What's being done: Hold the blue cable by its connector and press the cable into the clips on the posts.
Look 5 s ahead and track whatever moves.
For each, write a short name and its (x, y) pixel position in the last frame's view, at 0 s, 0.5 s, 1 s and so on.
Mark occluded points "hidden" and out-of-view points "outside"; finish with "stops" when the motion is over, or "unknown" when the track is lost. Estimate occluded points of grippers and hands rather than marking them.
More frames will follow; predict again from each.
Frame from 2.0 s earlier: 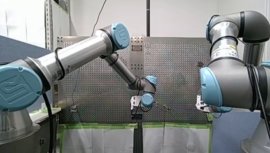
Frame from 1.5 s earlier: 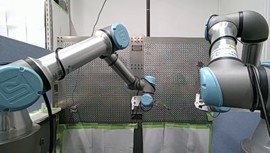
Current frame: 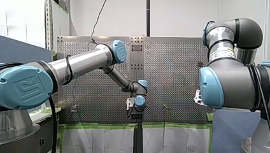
robot's left gripper: (144, 104) (142, 104) (141, 108) (140, 109) (148, 112) (150, 113) (162, 114) (164, 112) (168, 110) stops
robot's right gripper: (203, 100) (200, 105) (198, 102) (200, 101) (199, 101) (198, 102) stops

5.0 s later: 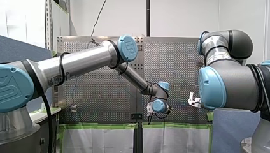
robot's left gripper: (168, 109) (169, 108) (168, 98) (162, 91) (158, 86) (153, 80) (153, 73) (149, 65) (144, 57) (136, 54) (131, 73)
robot's right gripper: (196, 103) (196, 103) (196, 103) (195, 103) (195, 104) (195, 104) (193, 104) (193, 104) (192, 104) (190, 102) (188, 99)

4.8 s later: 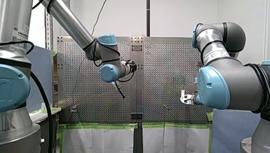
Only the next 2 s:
robot's left gripper: (134, 65) (127, 85) (122, 90) stops
robot's right gripper: (189, 101) (188, 94) (186, 90) stops

